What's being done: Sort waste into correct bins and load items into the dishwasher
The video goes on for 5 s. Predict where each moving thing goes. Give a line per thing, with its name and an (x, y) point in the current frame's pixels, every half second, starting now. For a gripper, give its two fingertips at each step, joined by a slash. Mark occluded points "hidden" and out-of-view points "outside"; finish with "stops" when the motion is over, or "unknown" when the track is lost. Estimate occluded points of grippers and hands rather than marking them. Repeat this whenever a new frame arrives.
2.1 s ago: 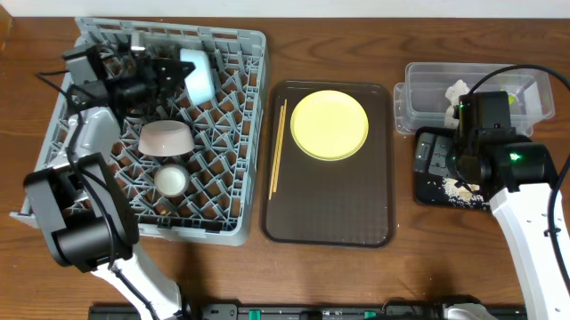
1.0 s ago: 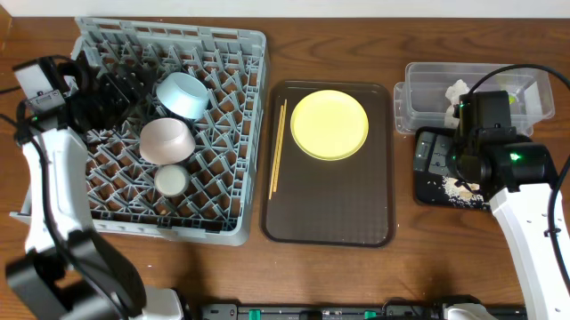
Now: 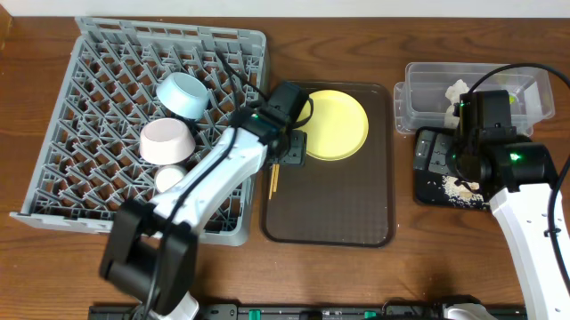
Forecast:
left gripper: (294, 151)/(274, 145) (293, 154)/(277, 149) (290, 153)/(279, 149) (287, 152)/(279, 149) (288, 151)/(280, 149) (289, 151)/(282, 148) (290, 150)/(283, 148) (291, 151)/(284, 148) (292, 151)/(285, 148) (290, 149)/(283, 147) (282, 145)/(276, 143)

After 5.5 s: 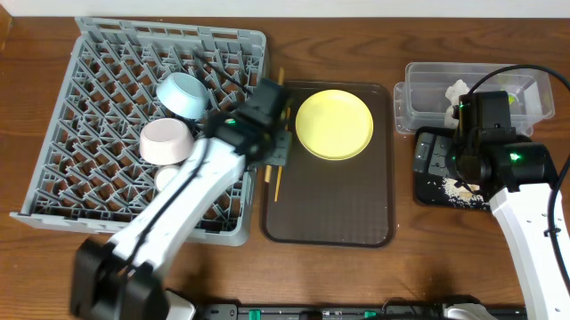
wooden chopstick: (274, 125) (231, 113) hidden hidden hidden hidden hidden hidden hidden hidden (248, 139)
wooden chopstick: (282, 155) (282, 155) (282, 155) (282, 155) (276, 149) (266, 138) (255, 127) (252, 135) (249, 143) (248, 149) (248, 149)
left gripper: (275, 140)/(270, 139) (241, 134)/(233, 132) (261, 137)/(253, 135) (280, 139)/(272, 137) (282, 139)/(274, 137) (269, 137)/(262, 135) (256, 134)/(250, 133) (257, 134)/(247, 131) (258, 134)/(244, 129) (294, 138)/(282, 127) (343, 162)/(336, 155)

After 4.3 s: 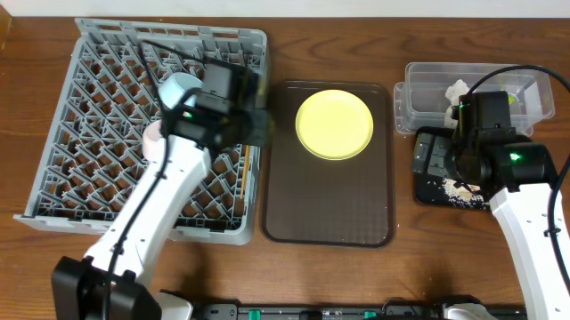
yellow plate: (334, 124) (333, 127) (316, 143) (281, 124) (250, 92) (243, 92) (247, 113) (248, 123) stops
left gripper: (258, 133)/(242, 128) (328, 154)/(320, 145) (340, 169)/(334, 163) (303, 140)/(297, 133) (261, 92)/(256, 85) (248, 74)/(246, 68) (238, 94)/(231, 78) (209, 142)/(190, 134) (190, 191)/(155, 188) (185, 206)/(143, 203) (185, 206)/(142, 204)
right gripper: (422, 150)/(440, 154) (425, 152)/(443, 155) (426, 152)/(444, 156) (426, 152)/(444, 156) (426, 152)/(444, 156) (426, 152)/(444, 156) (423, 138)/(441, 142) (407, 135)/(427, 138) (410, 168)/(430, 172) (419, 188)/(439, 195) (424, 176)/(477, 178)

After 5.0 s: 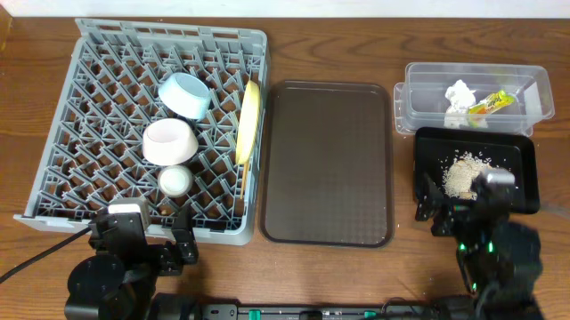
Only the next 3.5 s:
left gripper: (185, 206)/(142, 204) (186, 206)/(142, 204) (187, 206)/(142, 204) (187, 206)/(142, 204) (190, 203)/(145, 201) (197, 195)/(150, 193) (205, 186)/(155, 185) (209, 181)/(159, 180)
right gripper: (424, 176)/(477, 178) (422, 179)/(474, 180) (413, 184)/(465, 179) (401, 188)/(453, 175) stops

